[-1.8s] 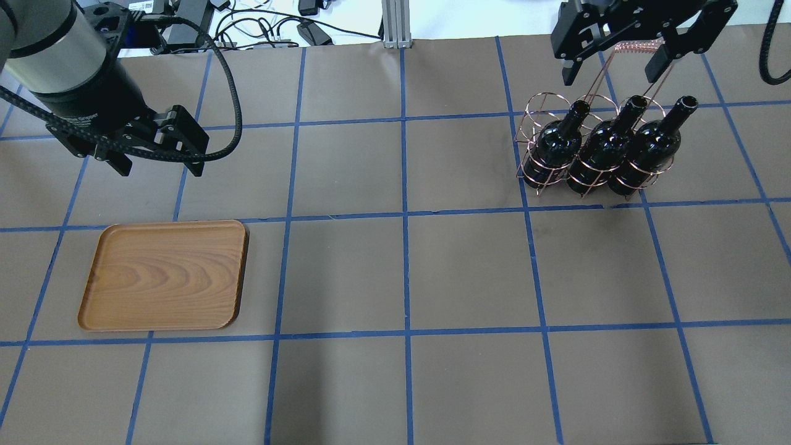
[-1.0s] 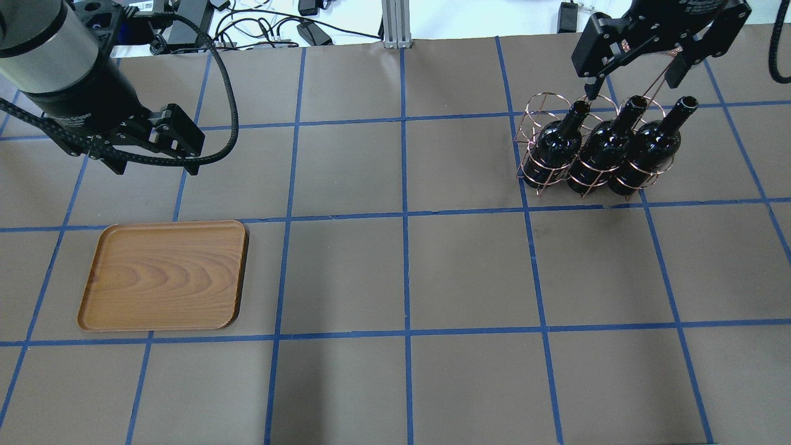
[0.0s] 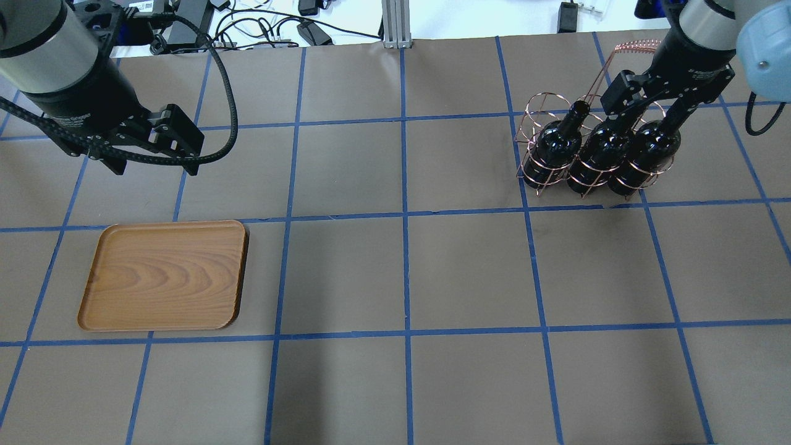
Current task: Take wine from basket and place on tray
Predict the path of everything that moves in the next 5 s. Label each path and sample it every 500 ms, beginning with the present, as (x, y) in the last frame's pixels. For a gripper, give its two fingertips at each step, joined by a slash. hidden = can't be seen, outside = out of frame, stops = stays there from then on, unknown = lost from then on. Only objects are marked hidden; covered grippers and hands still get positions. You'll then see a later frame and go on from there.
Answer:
dark wine bottle: (604, 147) (604, 147) (604, 147) (604, 147) (606, 145) (623, 127) (592, 129) (471, 173) (367, 223) (346, 244) (338, 258)
robot's left gripper: (126, 168)/(193, 169) (126, 169)/(193, 169) (126, 169)/(194, 169) (127, 169)/(194, 169) (127, 168)/(194, 169) (127, 169)/(194, 170) (124, 168)/(191, 168) (116, 166)/(184, 166) (95, 166)/(165, 167) (86, 168)/(156, 169) (83, 172)/(153, 171)
robot's right gripper: (612, 124)/(669, 118) (606, 120)/(661, 118) (607, 118)/(655, 116) (617, 123)/(638, 122) (618, 116)/(637, 115) (649, 79)/(672, 77) (603, 91)/(630, 88) (432, 145)/(456, 146) (345, 202)/(366, 205) (329, 237)/(348, 241) (322, 243)/(341, 248)

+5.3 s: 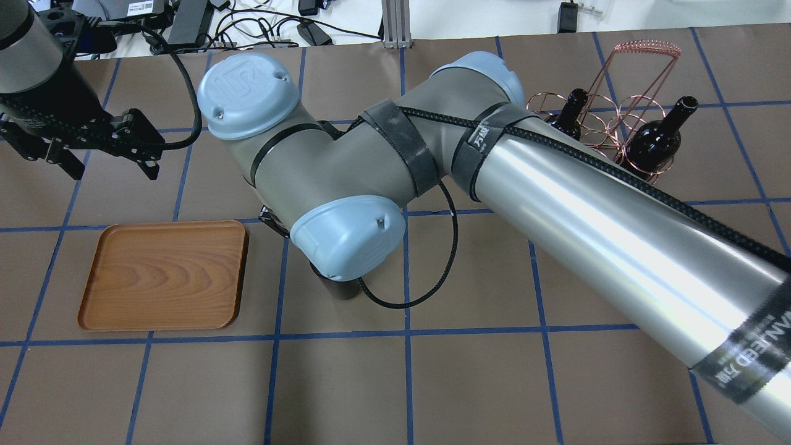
robot's left gripper: (83, 173)/(153, 173) (88, 173)/(157, 172) (102, 174)/(169, 174) (191, 175)/(256, 179) (257, 204)/(318, 211) (278, 221)/(333, 227) (293, 231)/(343, 237) (301, 235)/(342, 242) (312, 243)/(331, 246) (299, 239)/(343, 246) (303, 244)/(338, 250)
robot's right gripper: (317, 247)/(336, 252) (296, 235)/(338, 247) (396, 145)/(458, 150) (520, 128)/(594, 119) (554, 115)/(627, 103) (546, 106)/(617, 96) stops

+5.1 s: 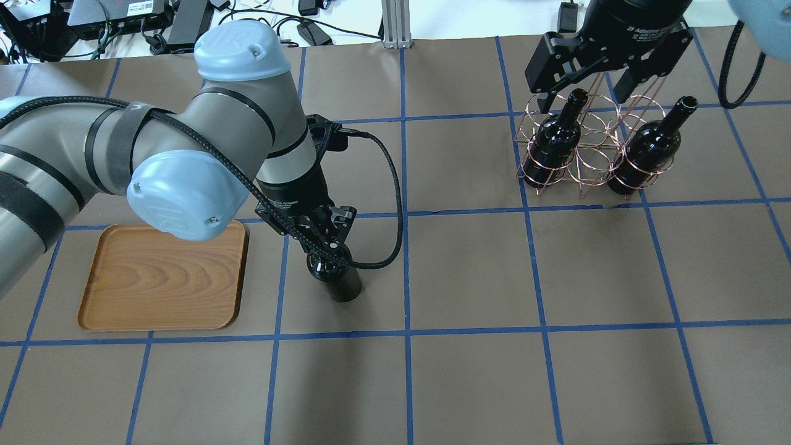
dark wine bottle: (334, 266) (267, 248) (200, 229) (140, 220) (132, 234) (136, 243) stops
robot's left gripper: (307, 246)/(334, 251) (303, 235)/(323, 238) (191, 185)/(212, 189) (88, 193)/(107, 197) (80, 210)/(98, 213) (87, 217)/(104, 219) (65, 210)/(106, 216) (53, 177)/(111, 180) (119, 150)/(183, 148) (161, 155)/(227, 156) (161, 164)/(229, 165)

